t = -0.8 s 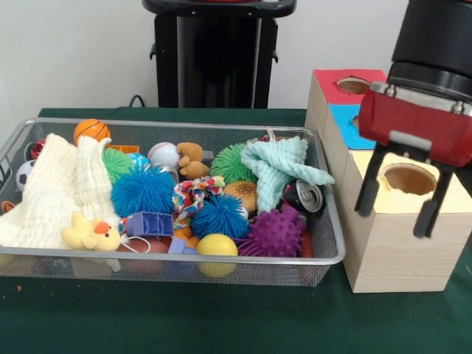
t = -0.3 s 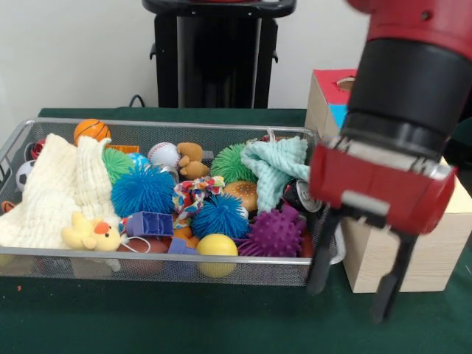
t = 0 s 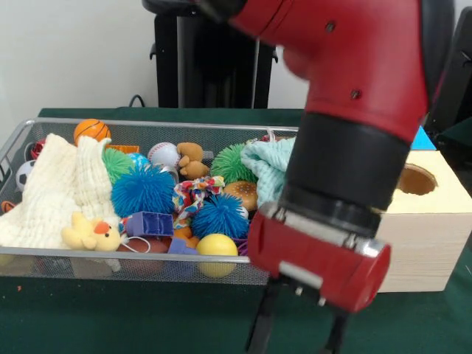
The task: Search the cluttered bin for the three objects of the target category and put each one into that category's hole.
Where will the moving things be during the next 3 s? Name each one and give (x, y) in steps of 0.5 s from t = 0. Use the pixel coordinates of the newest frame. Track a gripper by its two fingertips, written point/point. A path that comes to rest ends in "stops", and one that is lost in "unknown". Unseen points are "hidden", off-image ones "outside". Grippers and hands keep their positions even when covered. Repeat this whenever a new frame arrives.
gripper: outside outside outside outside outside outside/(243, 353) (283, 270)/(251, 253)

